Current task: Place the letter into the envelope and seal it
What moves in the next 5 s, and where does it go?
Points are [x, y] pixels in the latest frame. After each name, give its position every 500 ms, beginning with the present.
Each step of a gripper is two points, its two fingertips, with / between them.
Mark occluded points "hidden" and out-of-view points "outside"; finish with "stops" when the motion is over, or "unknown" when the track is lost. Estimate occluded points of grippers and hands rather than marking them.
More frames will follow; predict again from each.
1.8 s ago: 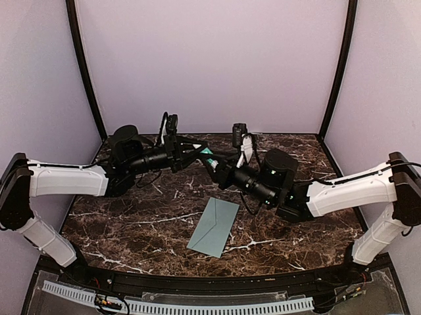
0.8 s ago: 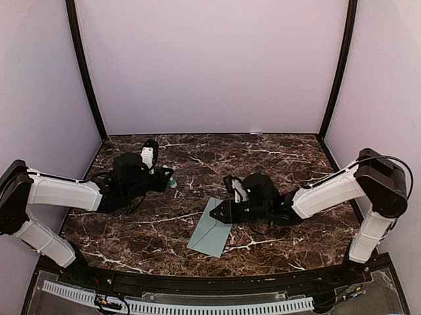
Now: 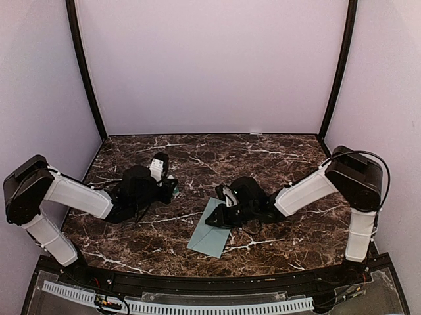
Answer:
green and white glue stick: [174, 186] [174, 197] [174, 198] [174, 198] hidden [174, 198] stops
robot's left gripper: [171, 179]/[176, 181] [172, 190]/[177, 192] [167, 190]/[181, 197] [148, 173]/[168, 178] [182, 215]/[186, 218] [201, 235]/[201, 235] [203, 238]/[204, 238] stops

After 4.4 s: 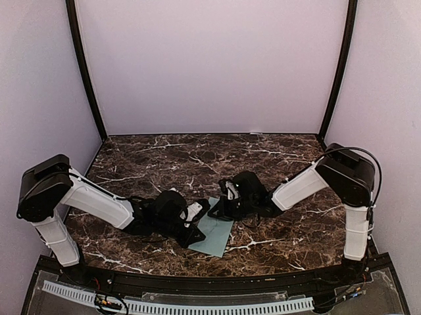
robot's left gripper: [203, 238]/[203, 238] [203, 237]/[203, 238] [203, 237]/[203, 237] [203, 237]/[203, 237] [203, 237]/[203, 237] [203, 237]/[203, 237] [203, 237]/[203, 237] [203, 237]/[203, 237] [203, 237]/[203, 237] [203, 237]/[203, 237] [209, 212]/[216, 219]
robot's right gripper: [210, 214]/[210, 214] [210, 227]/[210, 227] [211, 226]/[211, 226] [215, 215]/[215, 215] [214, 224]/[214, 224] [211, 227]/[211, 227] [214, 215]/[214, 215] [208, 224]/[208, 224] [207, 229]/[208, 229] [213, 218]/[213, 218] [216, 195]/[223, 195]

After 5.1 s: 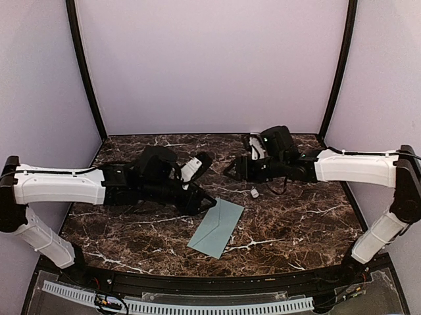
small white glue cap: [255, 193] [255, 193] [255, 193] [255, 193] [255, 193] [251, 185] [232, 145] [219, 133] [215, 148] [212, 154] [207, 158]
robot's left gripper: [206, 194]/[215, 203] [156, 158]/[170, 161] [143, 152]/[157, 155] [143, 154]/[158, 157] [144, 154]/[158, 157] [144, 153]/[158, 155] [173, 140]/[178, 139] [198, 134]/[200, 133] [204, 148]/[205, 140] [210, 161]/[210, 152] [207, 155]/[206, 152]
robot's right gripper: [225, 173]/[238, 175] [254, 185]/[271, 186] [252, 188]/[265, 187] [251, 192]/[261, 190] [251, 194]/[259, 192] [249, 189]/[253, 188] [230, 129]/[233, 130] [219, 132]/[220, 132] [214, 158]/[216, 154] [205, 158]/[208, 153] [203, 162]/[208, 152]

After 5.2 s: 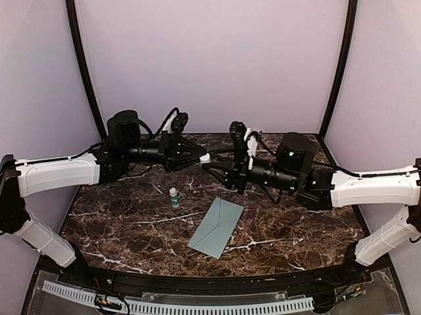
small white glue cap: [205, 159] [203, 168] [204, 175] [205, 177] [207, 176] [217, 174] [228, 176] [232, 179] stops
robot's left gripper: [206, 157]/[206, 153] [202, 165]/[203, 162] [202, 174]/[204, 171] [203, 173]/[205, 170] [201, 175]/[205, 168] [156, 152]/[166, 150] [151, 192]/[164, 196] [166, 196]/[178, 203] [170, 194]/[180, 198] [172, 193]/[179, 196] [173, 192]/[178, 194]
robot's right gripper: [203, 166]/[209, 154] [212, 172]/[222, 163] [198, 179]/[209, 173] [197, 177]/[204, 173] [199, 176]/[205, 173] [212, 174]/[218, 171] [225, 177]/[230, 176] [226, 178]/[231, 177] stops

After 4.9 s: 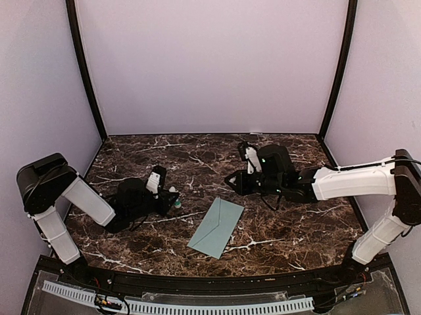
green and white glue stick: [175, 198] [174, 182] [180, 182] [182, 173] [184, 163] [186, 156] [189, 154] [191, 152] [192, 148] [189, 145] [182, 145]
small white glue cap: [233, 180] hidden hidden hidden hidden [251, 198] [251, 198] [251, 198] [251, 198] hidden [251, 198]
robot's left gripper: [173, 192]/[178, 194] [172, 174]/[176, 176] [178, 177]/[182, 178] [178, 168]/[180, 170] [180, 155]/[180, 157] [189, 149]/[187, 152] [191, 152]/[189, 155] [193, 153]/[191, 156] [193, 138]/[195, 140] [190, 137]/[193, 138] [184, 136]/[183, 137]
robot's right gripper: [227, 179]/[231, 178] [240, 189]/[245, 189] [243, 197]/[248, 196] [240, 197]/[253, 196] [240, 157]/[253, 154] [203, 184]/[204, 175] [196, 183]/[195, 176] [190, 180]/[190, 177] [188, 161]/[193, 158] [186, 160]/[202, 153] [198, 156]/[204, 147]

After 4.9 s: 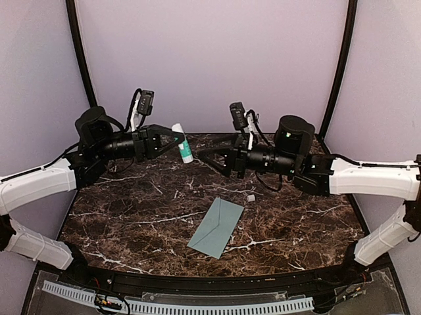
robot's left gripper: [184, 135]/[183, 136] [182, 141]/[178, 144] [182, 142]/[179, 145] [182, 139]/[180, 142] [177, 133]/[180, 135] [176, 137]/[180, 138] [182, 137]/[181, 139] [183, 141]/[181, 144] [183, 140]/[180, 143] [183, 135]/[185, 138] [174, 133]/[179, 133]
robot's right gripper: [199, 155]/[206, 145] [187, 172]/[186, 164] [181, 171]/[180, 167] [181, 166]/[181, 163] [175, 154]/[180, 151] [183, 154]/[201, 146] [196, 157]/[199, 150] [183, 171]/[180, 164] [180, 173]/[179, 170] [181, 163]/[184, 160] [173, 154]/[179, 152]

